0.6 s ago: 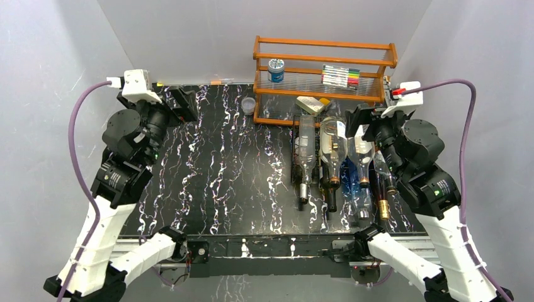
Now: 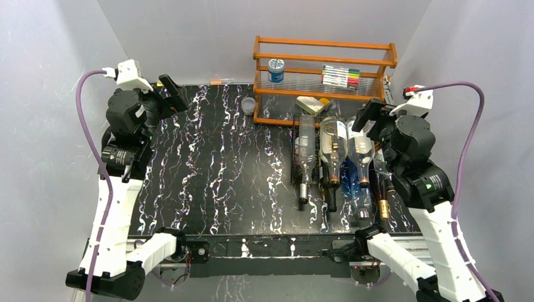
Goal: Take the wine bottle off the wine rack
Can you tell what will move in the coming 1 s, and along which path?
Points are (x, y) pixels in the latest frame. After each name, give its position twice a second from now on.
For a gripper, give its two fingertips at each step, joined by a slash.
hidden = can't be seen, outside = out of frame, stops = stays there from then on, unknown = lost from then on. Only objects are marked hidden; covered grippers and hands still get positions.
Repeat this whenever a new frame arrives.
robot's left gripper: (155, 95)/(184, 87) (176, 110)/(201, 104) (204, 128)/(222, 121)
robot's right gripper: (359, 109)/(389, 116) (332, 125)/(357, 130) (299, 141)/(322, 143)

